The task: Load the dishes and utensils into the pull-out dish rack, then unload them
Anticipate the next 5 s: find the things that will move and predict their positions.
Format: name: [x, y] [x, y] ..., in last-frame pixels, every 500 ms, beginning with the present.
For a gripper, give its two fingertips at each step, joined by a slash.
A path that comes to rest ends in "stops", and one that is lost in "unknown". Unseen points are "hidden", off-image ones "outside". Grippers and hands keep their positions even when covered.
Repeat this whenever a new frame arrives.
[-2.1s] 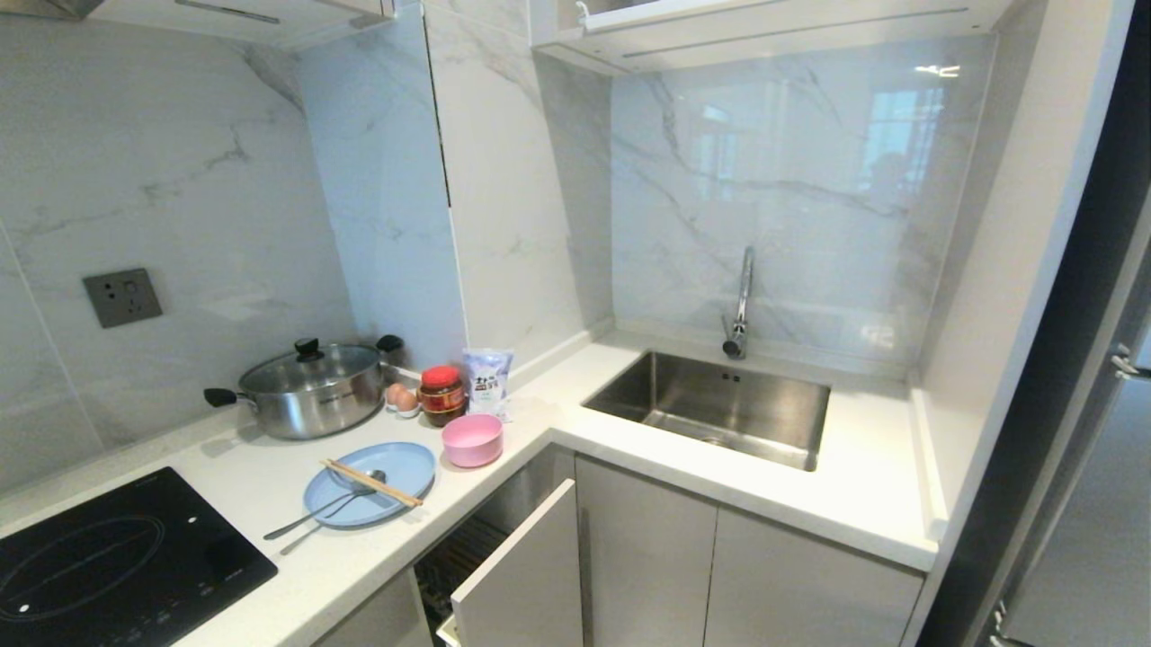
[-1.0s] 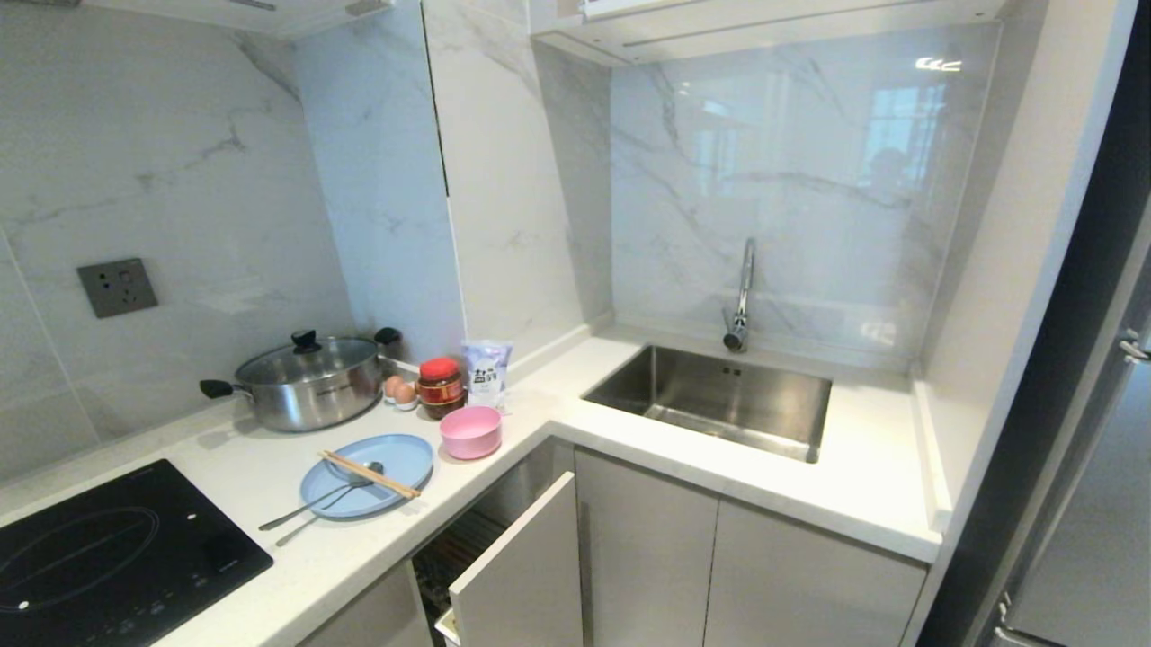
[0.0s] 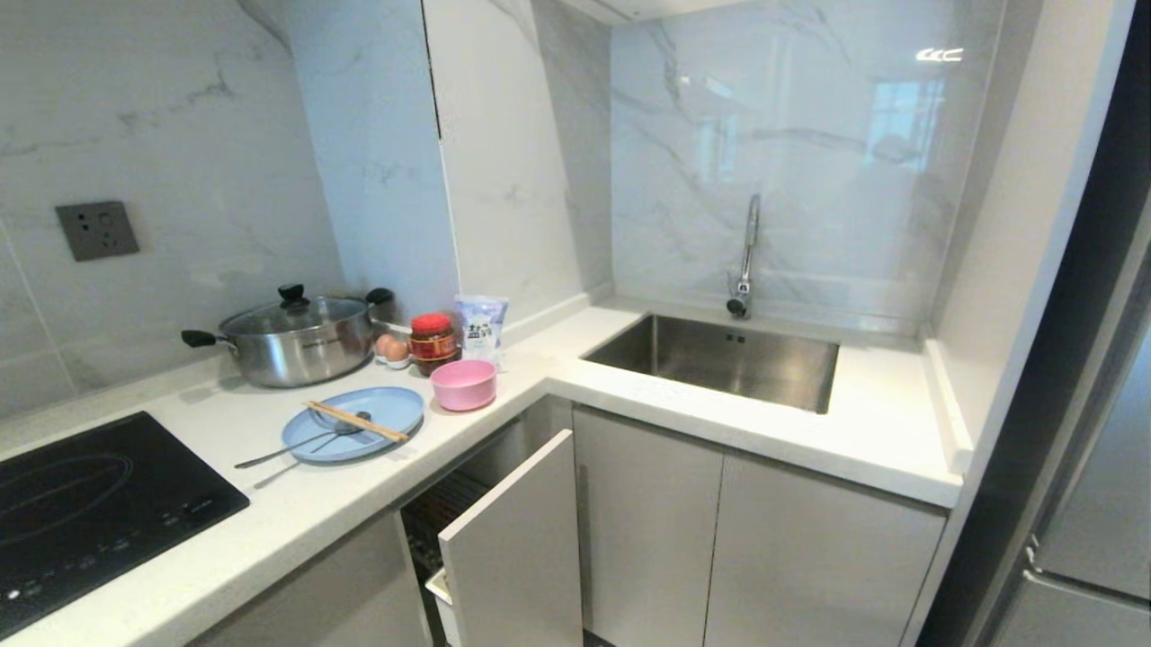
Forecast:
pull-out dish rack drawer: [496, 555] [490, 536] [487, 524] stops
pair of wooden chopsticks: [356, 422] [344, 376] [336, 347] [336, 344] [336, 343] [336, 343] [336, 343] [336, 343] [336, 343] hidden hidden
robot's left gripper: outside outside outside outside outside outside outside [126, 167]/[128, 167] [343, 300]/[345, 300] [418, 365]/[419, 365] [444, 403]/[445, 403]

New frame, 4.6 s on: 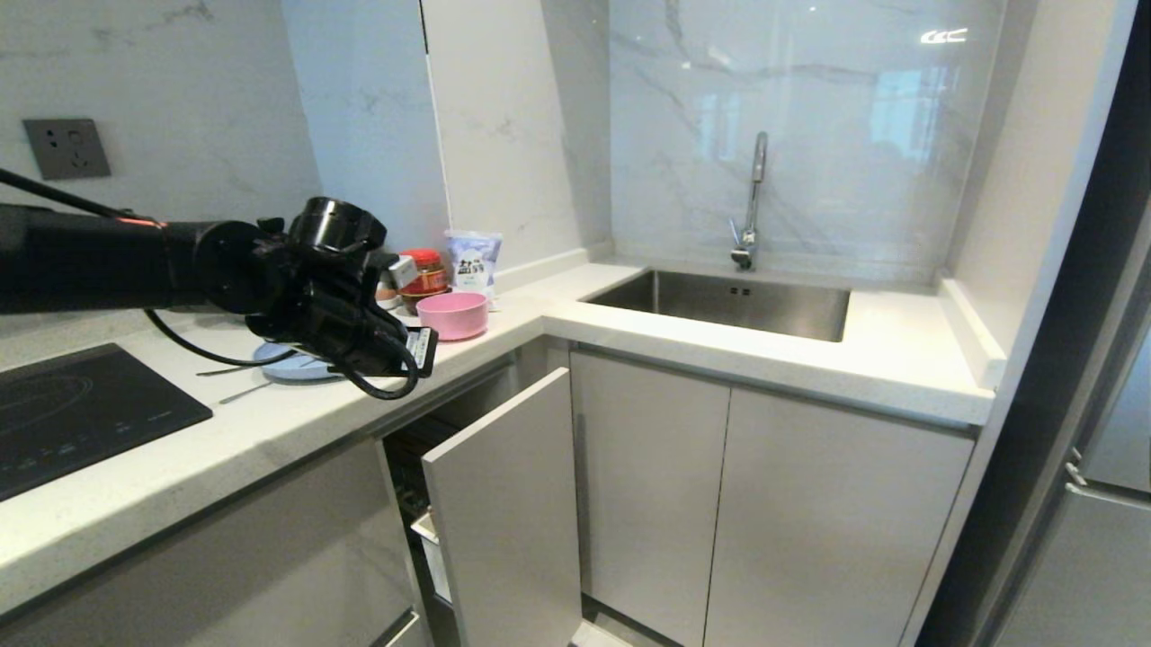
pull-out dish rack drawer: [486, 521] [486, 521] [487, 522] [500, 526] [518, 533] [544, 543] [562, 549] [575, 554] stops
robot's left gripper: [424, 373]/[426, 373] [448, 408]/[449, 408] [463, 430]/[464, 430] [483, 440]/[484, 440] [520, 453]/[521, 453] [566, 477]/[567, 477] [599, 499]/[600, 499] [616, 517]/[617, 517] [616, 517]/[617, 517] [559, 436]/[560, 436] [440, 290]/[441, 290]

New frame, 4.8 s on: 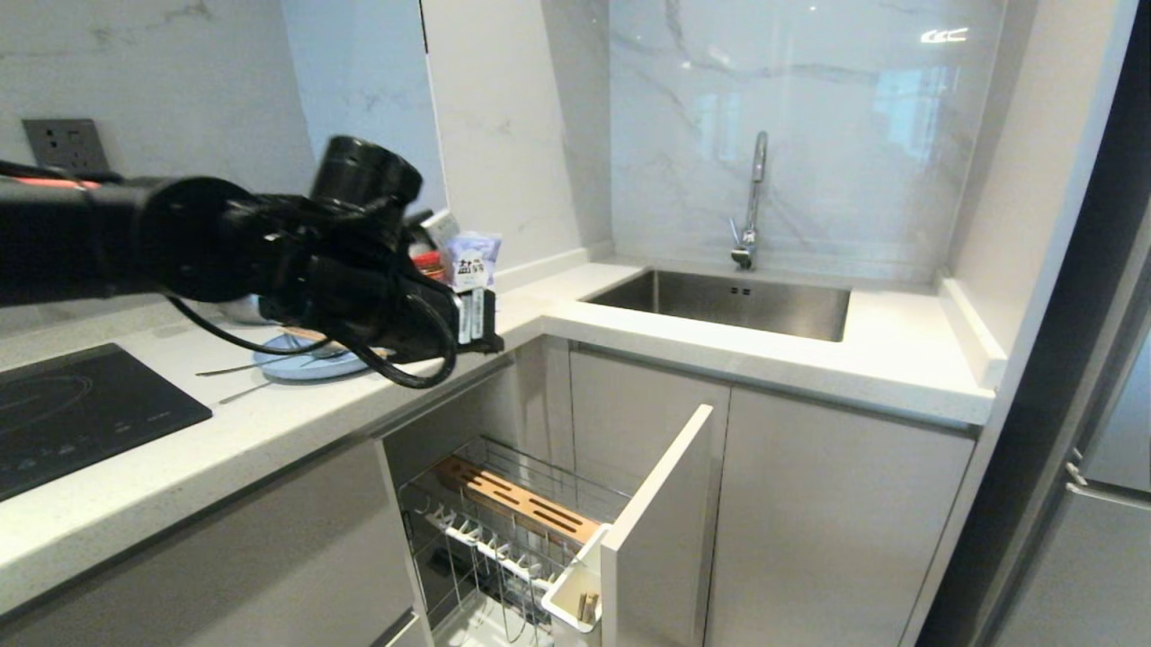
pair of wooden chopsticks: [336, 343] [336, 343] [336, 343] [336, 343] [336, 343] [336, 343] [336, 343] [336, 343] [336, 343] [323, 334] [294, 315]
robot's left gripper: [497, 350]/[498, 350] [253, 191]/[255, 191] outside outside outside outside outside stops

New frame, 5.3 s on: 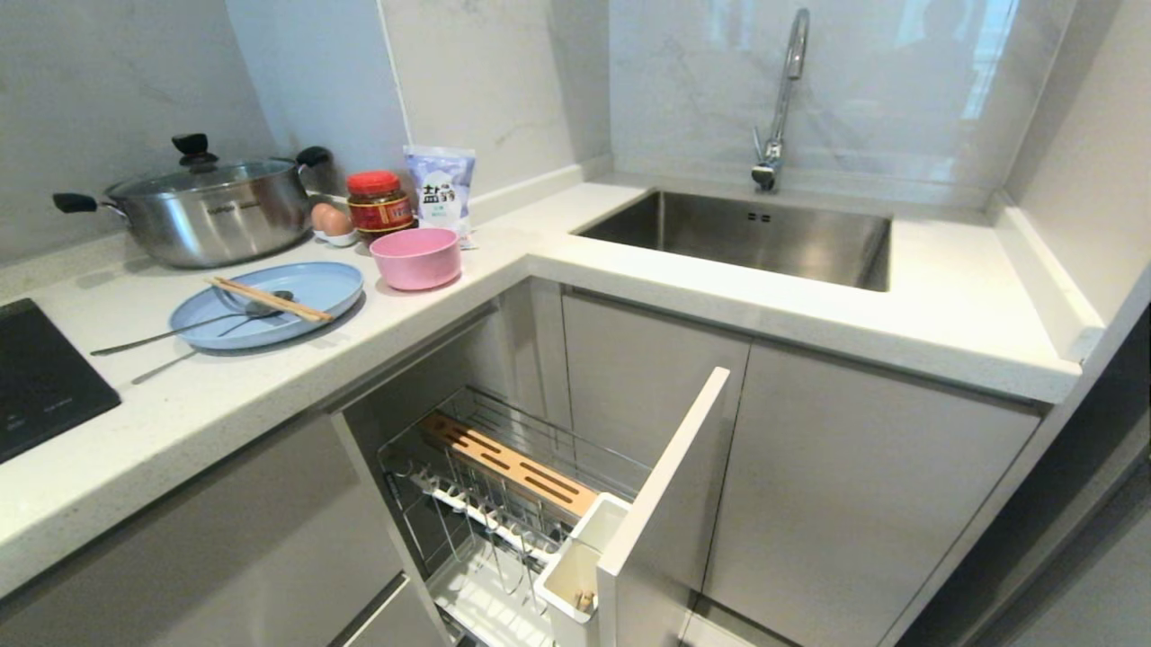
pull-out dish rack drawer: [568, 532] [563, 518] [556, 503] [548, 490] [543, 480] stops
pair of wooden chopsticks: [270, 300] [217, 277] [151, 253] [63, 235] [7, 235] stops

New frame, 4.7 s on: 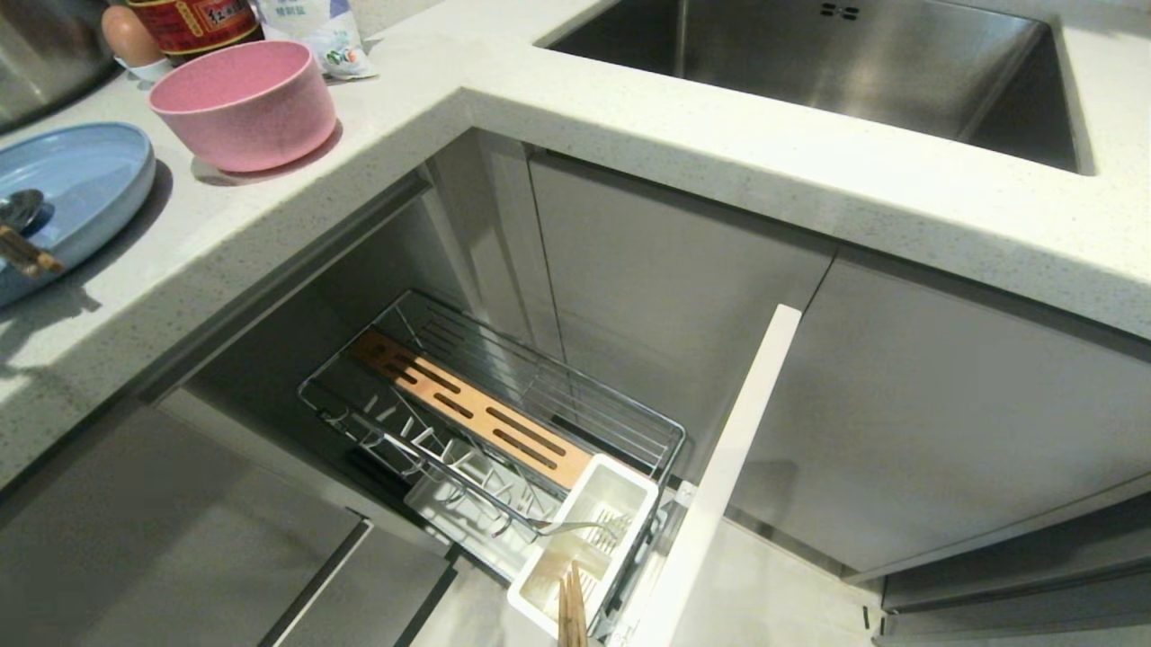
pair of wooden chopsticks: [5, 237] [5, 237] [5, 237] [5, 237] [5, 237] [5, 237] [25, 217] [30, 207] hidden hidden [7, 38]
robot's left gripper: outside outside/[18, 167] outside/[72, 180] outside/[94, 176] outside/[118, 185] outside/[115, 193] [41, 233]/[78, 218] [50, 228]/[66, 222] outside outside outside

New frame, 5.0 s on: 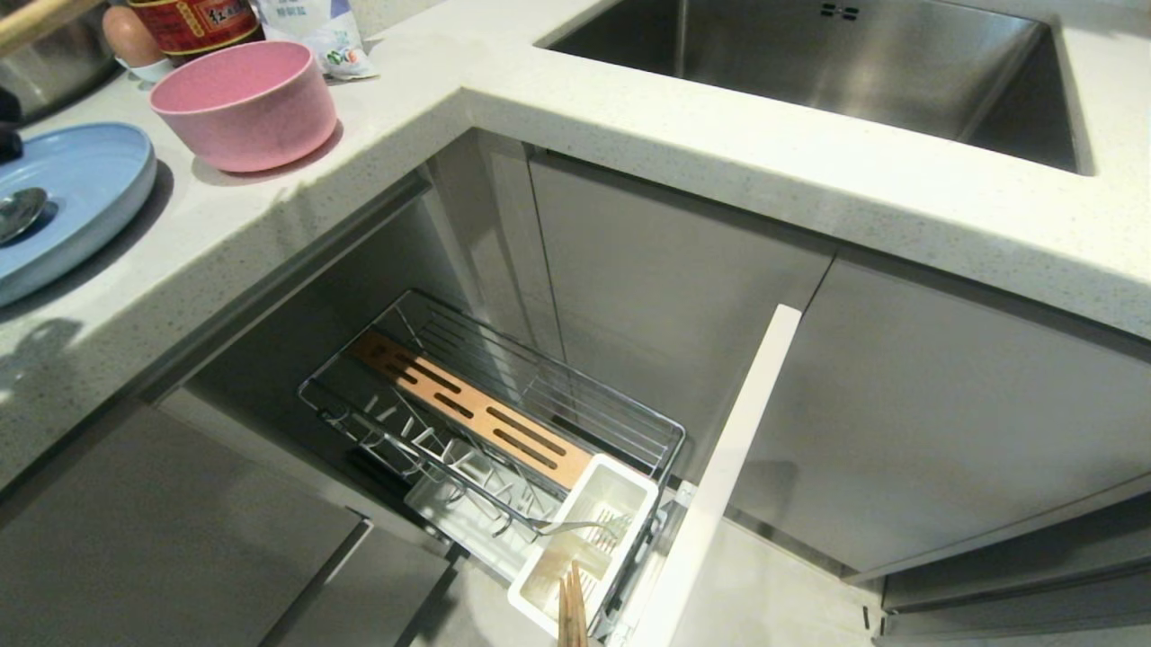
pair of wooden chopsticks: [7, 38] [149, 297] [225, 519] [307, 587] [362, 606] [407, 609] [441, 608] [468, 610] [481, 613] stops
robot's left gripper: outside [122, 399]/[126, 396] [211, 577]/[216, 588] outside [311, 639]/outside outside [418, 644]/outside [461, 633]/[467, 642] [481, 633]/[488, 643] [491, 636]/[498, 645] [493, 634]/[499, 643]

